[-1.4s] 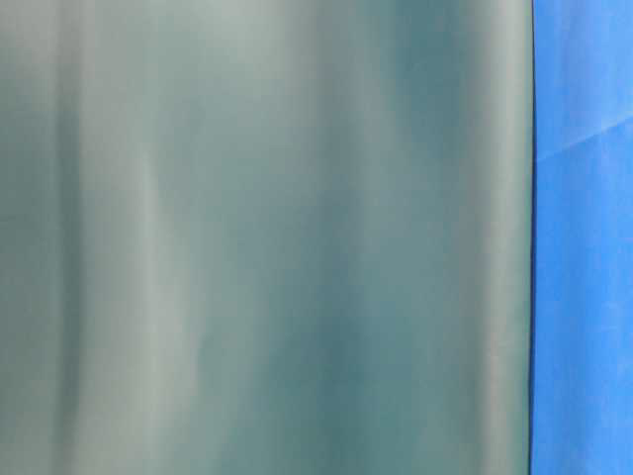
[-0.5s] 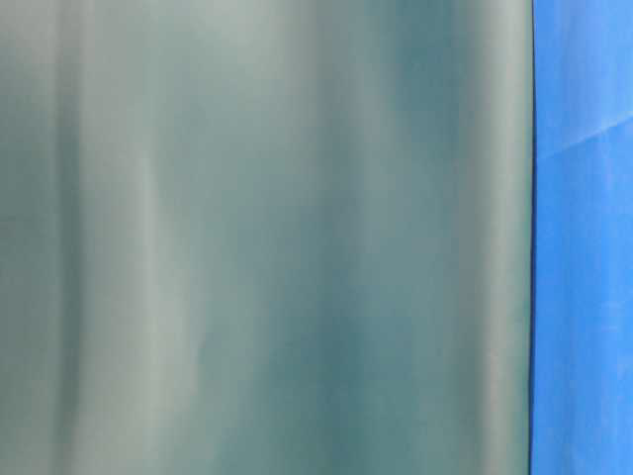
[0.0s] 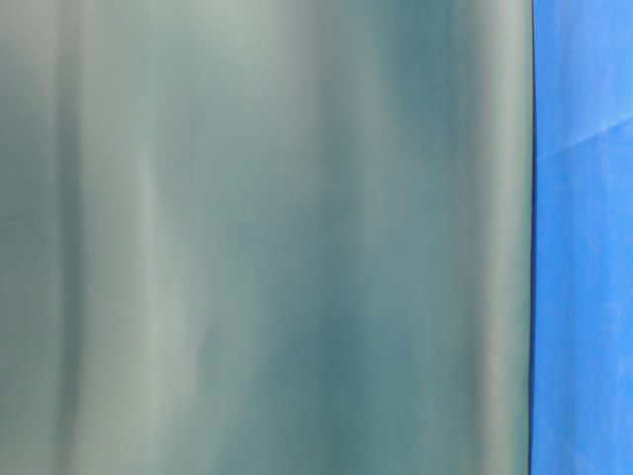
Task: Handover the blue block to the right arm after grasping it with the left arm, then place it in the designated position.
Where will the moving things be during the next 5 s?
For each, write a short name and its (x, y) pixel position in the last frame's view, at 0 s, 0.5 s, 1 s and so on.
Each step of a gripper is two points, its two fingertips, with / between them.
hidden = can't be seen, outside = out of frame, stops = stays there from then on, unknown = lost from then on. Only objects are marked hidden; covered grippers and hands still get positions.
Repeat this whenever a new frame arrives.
robot's left gripper: outside (216, 332)/(173, 364) (242, 192)/(211, 177) (354, 210)/(348, 194) (440, 256)/(462, 251) (442, 259)/(465, 256) (439, 255)/(461, 251) (485, 248)/(519, 241) (629, 257)/outside outside outside

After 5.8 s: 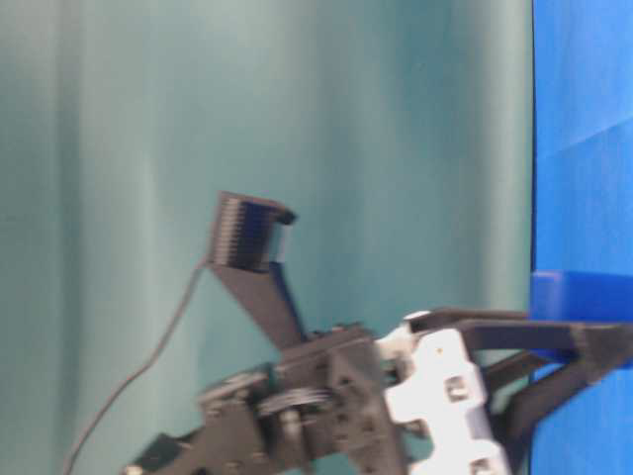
blue block: (584, 319) (493, 326) (465, 312) (457, 311) (455, 311) (455, 311) (435, 301) (385, 279) (314, 266) (179, 293) (168, 308)
robot's left gripper: (562, 314)/(594, 324) (482, 317)/(502, 328) (459, 304)/(476, 314) (454, 303)/(470, 312) (451, 304)/(466, 313) (450, 303)/(465, 312) (451, 304)/(466, 313) (417, 287)/(425, 293) (313, 251)/(303, 253) (179, 292)/(146, 304) (180, 296)/(148, 308)

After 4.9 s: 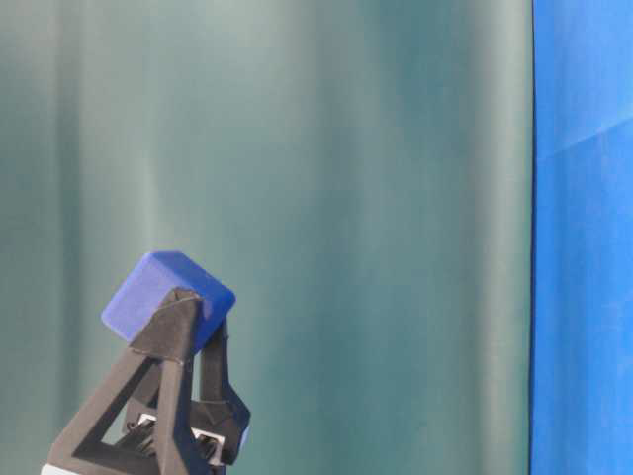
blue block: (168, 308) (169, 308) (169, 308) (169, 308) (169, 308) (169, 308) (168, 312) (161, 321) (162, 323) (165, 324) (163, 256)
robot's left gripper: (179, 295)/(147, 308) (180, 296)/(147, 308) (180, 296)/(147, 308) (180, 296)/(147, 308) (180, 296)/(147, 308) (180, 296)/(146, 308) (177, 299)/(143, 312) (176, 310)/(141, 327) (178, 313)/(142, 332) (181, 313)/(145, 332) (178, 332)/(108, 377)
robot's right gripper: outside outside outside outside outside (175, 66)/(59, 105) (163, 253)/(47, 272) (150, 312)/(40, 324) (147, 312)/(82, 323) (149, 313)/(87, 323) (143, 260)/(85, 273)

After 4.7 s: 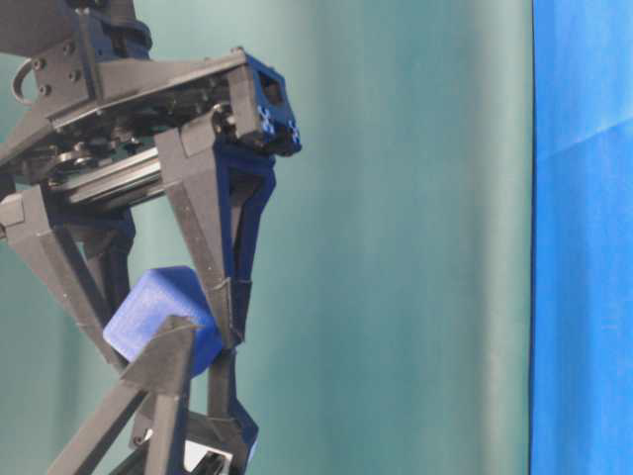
blue block: (166, 324) (160, 203) (97, 42) (101, 36) (105, 29) (119, 22) (135, 16) (139, 15) (139, 13) stops
robot's left gripper: (190, 310)/(131, 343) (171, 362)/(98, 417) (171, 408)/outside (170, 414)/outside stops
robot's right gripper: (148, 312)/(88, 322) (131, 170)/(75, 189) outside/(26, 30) outside/(33, 25) outside/(33, 25) outside/(61, 25) outside/(89, 23) outside/(91, 23) stops

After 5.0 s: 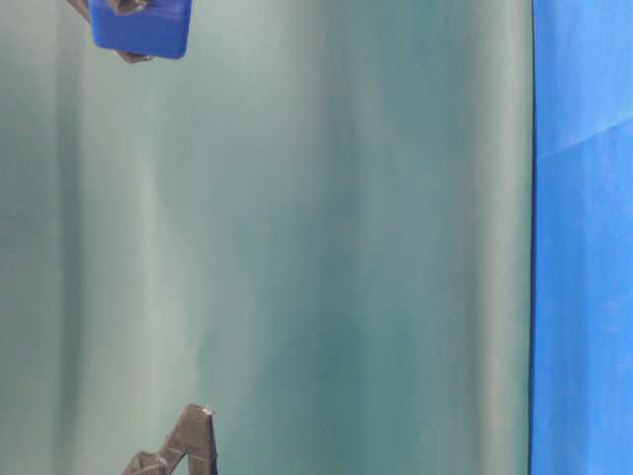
blue block: (140, 9) (196, 6) (251, 4) (288, 2) (300, 2) (336, 16) (452, 90) (549, 167) hidden hidden hidden
robot's right gripper: outside/(90, 21) outside/(94, 21) outside/(177, 22) outside/(241, 11) outside/(254, 15) (261, 4)/(270, 30) (407, 148)/(402, 158) (566, 285)/(548, 282) outside/(631, 330) outside/(630, 330) outside/(626, 320)

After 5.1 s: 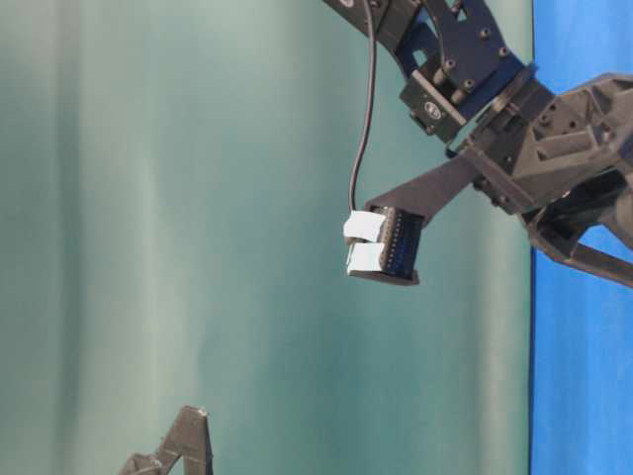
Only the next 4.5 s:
robot's left gripper: (164, 416)/outside (164, 416)/outside (165, 416)/outside (169, 417)/outside (167, 416)/outside (169, 417)/outside (169, 417)/outside (170, 417)/outside (179, 418)/outside unknown
robot's right gripper: outside/(625, 319) (464, 291)/(451, 275) (263, 155)/(284, 164) (170, 35)/(208, 64) (120, 40)/(172, 79) (98, 18)/(156, 68) (100, 20)/(157, 69) (106, 21)/(162, 69) (110, 20)/(165, 68) unknown

